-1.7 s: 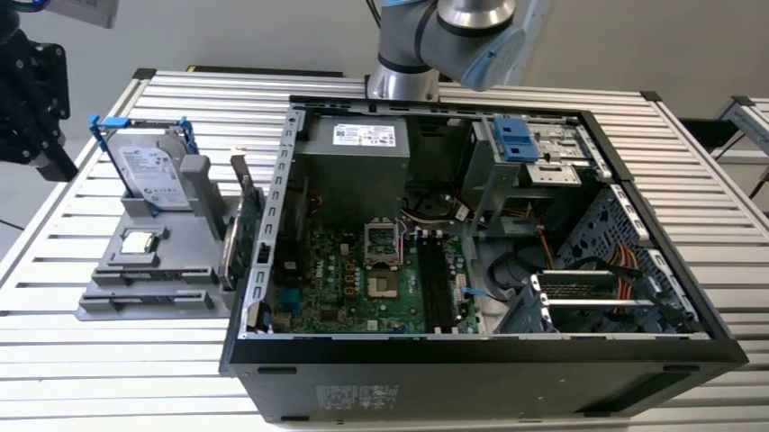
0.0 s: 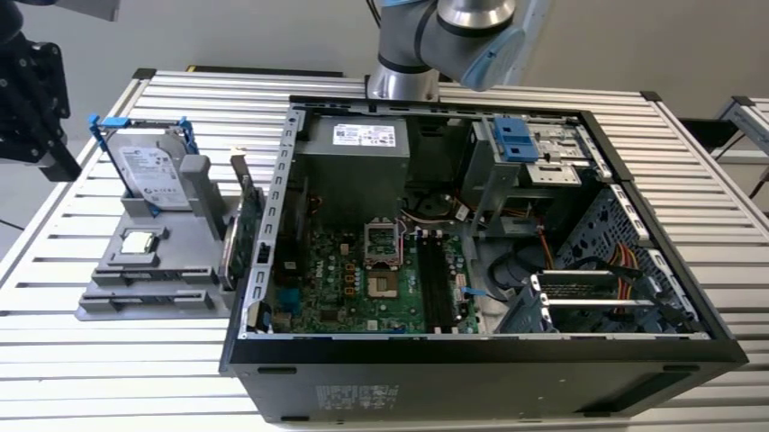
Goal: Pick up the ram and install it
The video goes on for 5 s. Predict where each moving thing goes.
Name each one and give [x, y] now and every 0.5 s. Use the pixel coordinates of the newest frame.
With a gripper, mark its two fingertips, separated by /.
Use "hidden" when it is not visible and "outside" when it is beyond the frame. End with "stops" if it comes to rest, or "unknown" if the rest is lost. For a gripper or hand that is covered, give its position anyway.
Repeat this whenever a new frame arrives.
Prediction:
gripper: [67, 176]/[67, 176] [68, 176]/[68, 176] [68, 176]/[68, 176] [68, 176]/[68, 176] [78, 133]/[39, 204] [78, 133]/[39, 204] [79, 135]/[41, 206] [81, 138]/[43, 209] [85, 145]/[49, 215] [89, 150]/[54, 220] [91, 153]/[57, 223]

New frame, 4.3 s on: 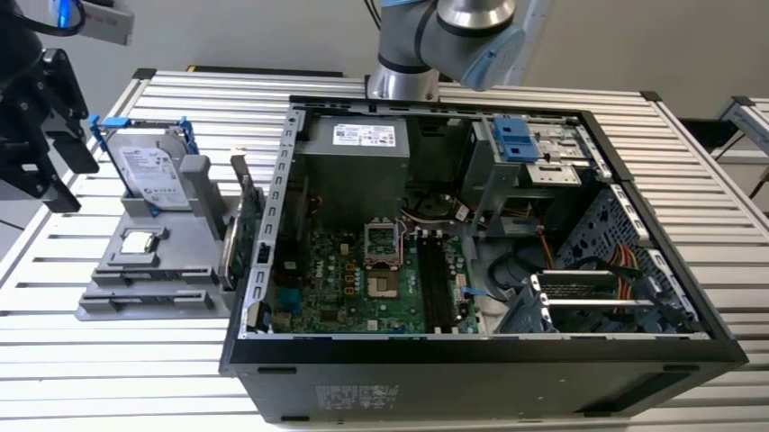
gripper: [88, 149]/[52, 219] [90, 152]/[55, 222] [92, 155]/[58, 224] [93, 156]/[59, 226] [94, 157]/[61, 227] [96, 159]/[62, 228] [98, 162]/[65, 231] [101, 166]/[68, 235] [103, 169]/[70, 238] [105, 172]/[73, 240] [108, 174]/[76, 242]

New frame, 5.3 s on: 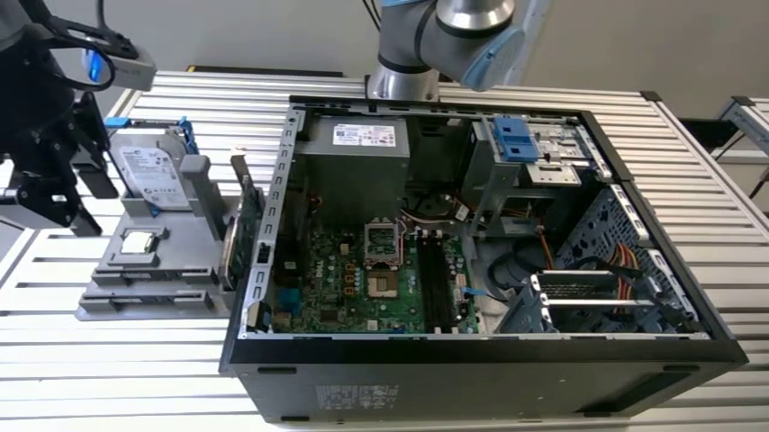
gripper: [109, 176]/[77, 244] [111, 180]/[80, 247] [113, 183]/[83, 250] [115, 185]/[85, 252] [115, 188]/[86, 256] [116, 192]/[87, 260] [117, 197]/[88, 265] [118, 200]/[90, 268] [119, 202]/[91, 269] stops

